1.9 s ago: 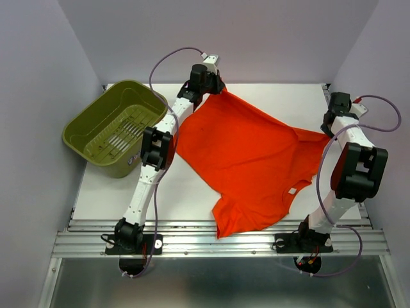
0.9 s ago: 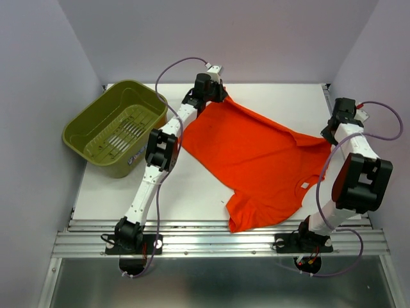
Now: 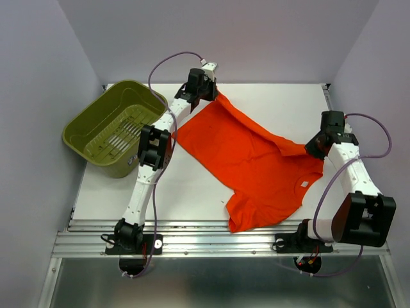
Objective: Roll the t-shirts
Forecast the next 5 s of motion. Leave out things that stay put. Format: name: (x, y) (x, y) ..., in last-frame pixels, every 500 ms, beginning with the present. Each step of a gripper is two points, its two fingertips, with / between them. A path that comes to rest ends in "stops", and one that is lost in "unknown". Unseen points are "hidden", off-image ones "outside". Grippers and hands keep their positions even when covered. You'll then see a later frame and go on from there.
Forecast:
orange t-shirt: (252, 162) (250, 164) (249, 165) (249, 166) (250, 167) (250, 167) (249, 166) (250, 166) (252, 163) (259, 154) (259, 154)
robot's left gripper: (217, 93)/(217, 93) (213, 97)/(213, 97) (209, 102)/(209, 102) (200, 101)/(215, 104) (223, 106)/(237, 109) (214, 112)/(227, 114) (208, 110)/(221, 111) (208, 110)/(221, 111) (206, 109)/(219, 110) (204, 108)/(217, 107) (205, 101)/(219, 100)
robot's right gripper: (310, 153)/(310, 153) (309, 159)/(309, 159) (297, 170)/(297, 170) (296, 168)/(304, 174) (309, 162)/(313, 167) (311, 167)/(314, 171) (315, 172)/(315, 172) (317, 171)/(323, 180) (318, 162)/(320, 164) (323, 142)/(329, 151) (307, 165)/(313, 173)

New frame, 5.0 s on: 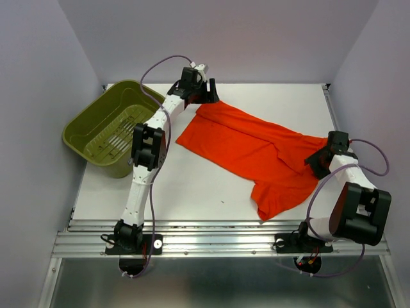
robot's left gripper: (205, 101)/(219, 100) (207, 100)/(220, 100) (207, 100)/(220, 100) (207, 101)/(220, 101) (206, 101)/(220, 101) (206, 101)/(219, 101) (206, 102)/(219, 102) (206, 102)/(219, 102) (205, 102)/(219, 102) (205, 102)/(219, 102) (213, 103)/(227, 104)
robot's right gripper: (307, 165)/(313, 174) (302, 173)/(306, 178) (302, 168)/(306, 173) (303, 166)/(307, 172) (303, 172)/(309, 180) (303, 162)/(308, 167) (302, 167)/(305, 170) (305, 167)/(305, 167) (306, 168)/(306, 168) (302, 174)/(302, 175) (310, 154)/(314, 159)

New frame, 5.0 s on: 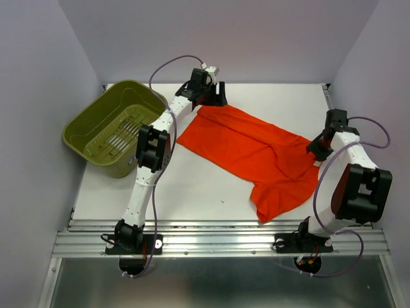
orange t-shirt: (259, 156) (259, 156) (261, 152) (262, 149) (263, 145) stops
robot's left gripper: (213, 103)/(227, 104) (220, 112)/(233, 113) (212, 109)/(225, 109) (208, 106)/(221, 105) (199, 94)/(216, 94) (183, 146)/(197, 144) (184, 143)/(195, 138) (184, 146)/(193, 142) (189, 144)/(189, 144) (189, 141)/(189, 141) (190, 139)/(190, 139)
robot's right gripper: (310, 154)/(314, 158) (313, 148)/(316, 152) (316, 140)/(319, 144) (314, 133)/(319, 139) (301, 130)/(310, 138) (286, 154)/(296, 161) (287, 156)/(297, 164) (287, 166)/(297, 174) (286, 178)/(294, 185) (284, 200)/(291, 207) (283, 207)/(286, 210)

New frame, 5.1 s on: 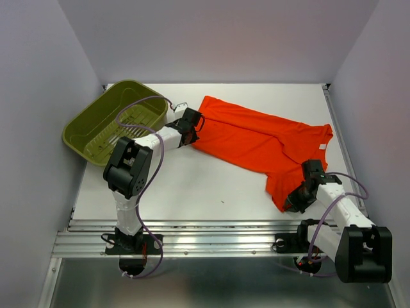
orange t-shirt: (263, 145) (263, 143) (264, 141) (264, 139) (264, 137) (264, 136) stops
robot's left gripper: (190, 139)/(190, 139) (189, 138)/(189, 138) (187, 135)/(187, 135) (188, 129)/(188, 129) (197, 115)/(197, 115) (200, 115)/(200, 115) (196, 117)/(196, 117) (197, 115)/(197, 115) (189, 116)/(204, 114) (196, 108)/(212, 106) (195, 120)/(211, 119)
robot's right gripper: (284, 207)/(285, 209) (291, 194)/(291, 194) (298, 194)/(298, 194) (304, 177)/(304, 177) (309, 147)/(309, 147) (309, 136)/(309, 136) (314, 134)/(314, 134) (315, 134)/(315, 134) (309, 119)/(315, 124) (297, 130)/(305, 136) (289, 139)/(293, 143)

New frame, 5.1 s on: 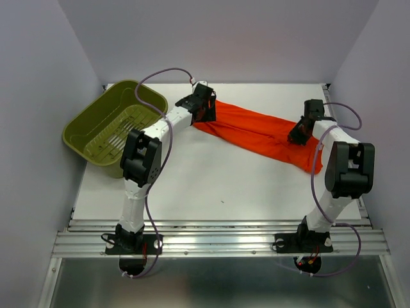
robot's left gripper: (195, 119)/(211, 118) (195, 119)/(211, 118) (195, 120)/(211, 120) (195, 122)/(211, 121) (194, 122)/(210, 121) (194, 122)/(210, 122) (194, 122)/(210, 122) (195, 122)/(210, 122) (199, 111)/(212, 111) (201, 117)/(204, 117) (204, 113)/(204, 113)
robot's right gripper: (290, 140)/(291, 141) (286, 126)/(287, 128) (294, 121)/(302, 128) (297, 143)/(304, 150) (297, 140)/(301, 144) (299, 134)/(299, 134) (294, 126)/(297, 128) (305, 118)/(311, 125) (305, 128)/(311, 135) stops

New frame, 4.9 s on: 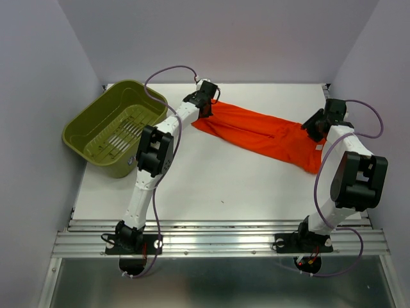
robot's left gripper: (203, 115)/(203, 115) (200, 111)/(210, 109) (193, 110)/(202, 109) (193, 115)/(203, 114) (194, 122)/(201, 121) (197, 121)/(197, 121) (191, 123)/(191, 123) (188, 128)/(195, 129) (195, 118)/(206, 118) (201, 122)/(211, 123) (198, 124)/(207, 125)
robot's right gripper: (303, 128)/(309, 135) (301, 131)/(307, 137) (300, 134)/(305, 141) (300, 145)/(306, 152) (308, 158)/(315, 167) (316, 163)/(316, 163) (322, 157)/(322, 157) (318, 161)/(324, 168) (312, 141)/(317, 147) (301, 153)/(306, 158) (304, 144)/(309, 149)

